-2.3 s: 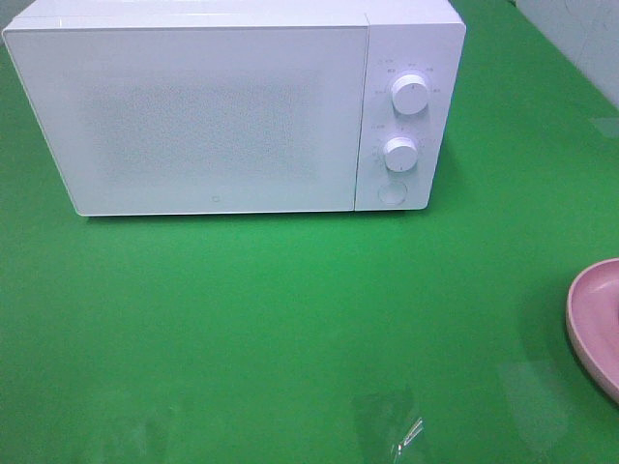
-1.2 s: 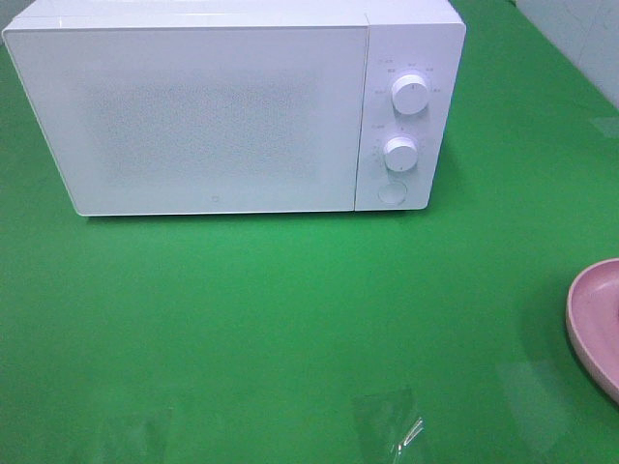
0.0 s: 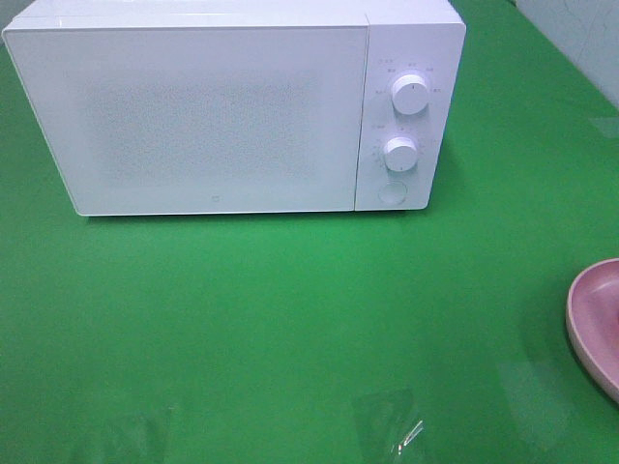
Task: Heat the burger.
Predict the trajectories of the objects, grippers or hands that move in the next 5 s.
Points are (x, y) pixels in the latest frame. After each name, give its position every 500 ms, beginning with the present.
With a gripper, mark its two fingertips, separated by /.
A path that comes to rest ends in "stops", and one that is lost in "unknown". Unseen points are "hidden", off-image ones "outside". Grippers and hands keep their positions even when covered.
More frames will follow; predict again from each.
black robot gripper: outside (559, 104)/(563, 93) (523, 101)/(530, 90) (470, 142)/(477, 131) (455, 162)/(462, 156) (451, 174)/(457, 173) (447, 187)/(453, 191) (435, 198)/(437, 207) (421, 214)/(423, 224) (405, 213)/(407, 223) (392, 201)/(394, 210)

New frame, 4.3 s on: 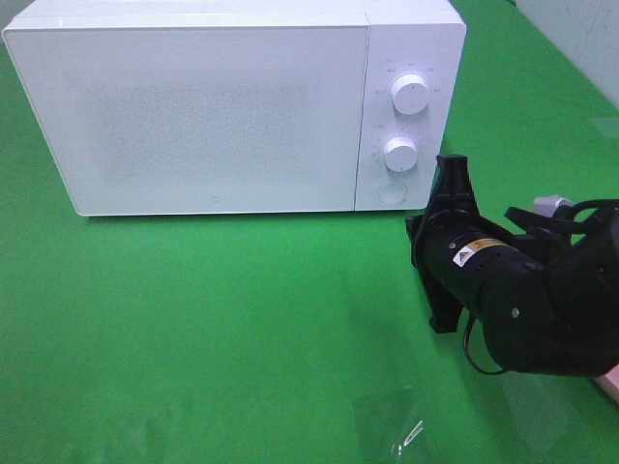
white microwave door: (196, 121) (196, 121) (196, 121) (196, 121) (196, 121) (196, 121) (188, 138) (158, 179) (114, 204) (104, 211) (104, 211)
black robot gripper: (410, 218)/(412, 228) (398, 206)/(399, 215) (385, 193)/(386, 202) (392, 190)/(393, 199) (390, 188)/(391, 196) (389, 187)/(390, 195) (387, 187)/(388, 195) (385, 187)/(386, 195) (386, 186)/(387, 195) (386, 183)/(387, 191) (380, 188)/(383, 197)

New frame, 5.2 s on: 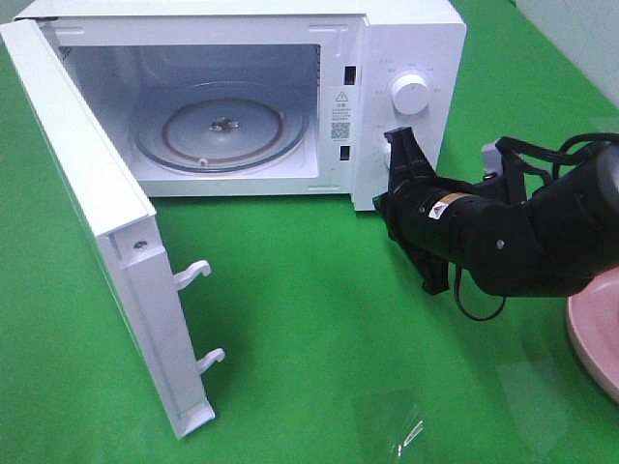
black robot gripper: (376, 198)/(380, 207) (373, 200)/(379, 207) (400, 267)/(407, 272) (476, 317)/(484, 321) (574, 316)/(583, 308) (592, 326)/(617, 302) (565, 356)/(613, 322) (544, 375)/(599, 339) (534, 388)/(591, 348) (545, 388)/(590, 355) (566, 382)/(591, 362)

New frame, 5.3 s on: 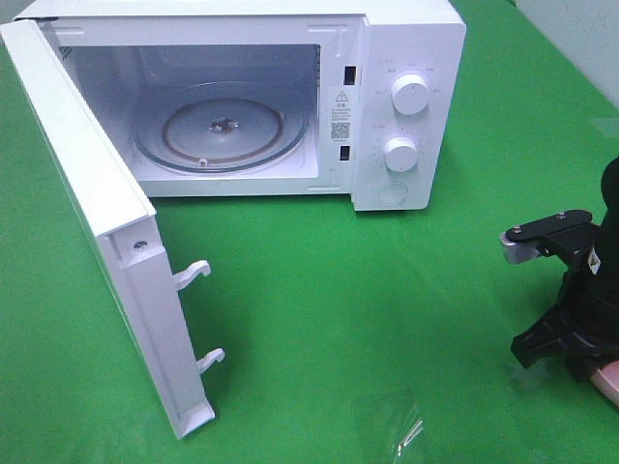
pink plate: (617, 335) (617, 321) hidden hidden (617, 307) (617, 321) (602, 313) (557, 290) (497, 284) (443, 269) (406, 268)
burger with lettuce: hidden hidden hidden hidden hidden (617, 288) (609, 276) (558, 256) (484, 248) (423, 229) (380, 233)
black robot gripper: (580, 379)/(595, 366) (605, 365)/(617, 353) (617, 353)/(617, 341) (617, 356)/(617, 343) (617, 357)/(617, 343) (617, 379)/(617, 364) (617, 375)/(617, 360) (600, 354)/(602, 338) (544, 342)/(545, 327) (500, 327)/(503, 312) (476, 323)/(479, 307)

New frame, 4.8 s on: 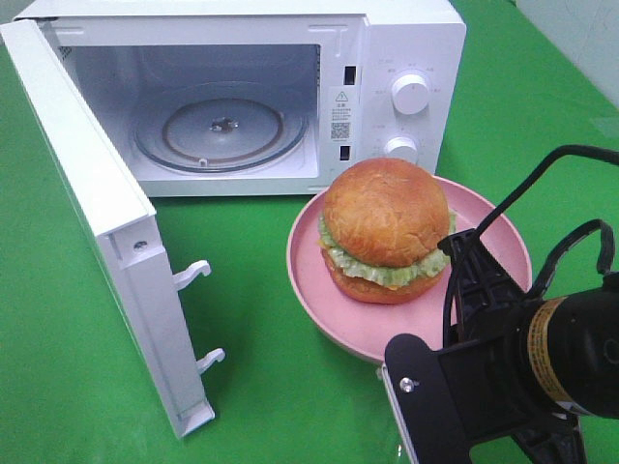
pink plate: (409, 270) (402, 266) (408, 253) (408, 252) (390, 256) (359, 239) (327, 223) (298, 205) (271, 184) (248, 178) (233, 167)
burger with lettuce: (385, 231) (373, 236) (383, 223) (385, 222) (366, 225) (335, 211) (304, 196) (275, 180) (250, 160) (228, 155) (213, 142)
black robot gripper: (476, 328)/(479, 312) (477, 315)/(480, 300) (490, 291)/(492, 277) (496, 281)/(498, 268) (478, 282)/(481, 268) (441, 264)/(444, 250) (404, 246)/(406, 232) (368, 226)/(370, 213) (334, 204)/(337, 191) (301, 199)/(304, 187) (278, 188)/(281, 176)

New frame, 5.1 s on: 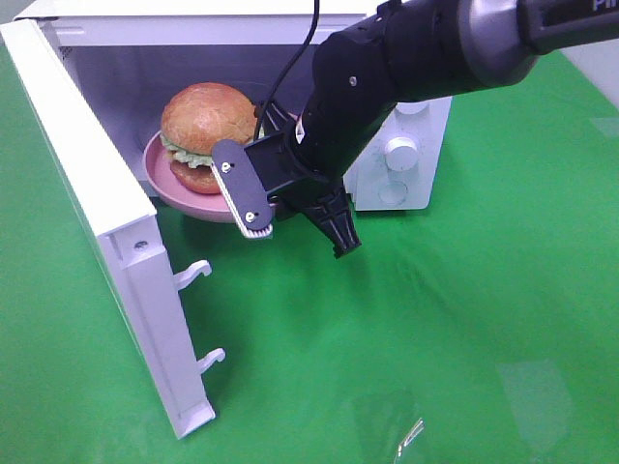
pink plate: (230, 164) (233, 152) (235, 140) (238, 129) (232, 127) (228, 128) (224, 129) stops
burger with lettuce: (210, 138) (213, 124) (216, 109) (219, 95) (213, 94) (210, 95) (207, 97) stops
black robot gripper: (274, 185)/(277, 173) (267, 174)/(270, 163) (260, 163)/(262, 152) (253, 153)/(255, 142) (248, 152)/(250, 141) (242, 154)/(244, 143) (236, 156)/(238, 144) (230, 158)/(232, 146) (230, 167)/(232, 137) (235, 180)/(237, 136) (256, 188)/(259, 141)

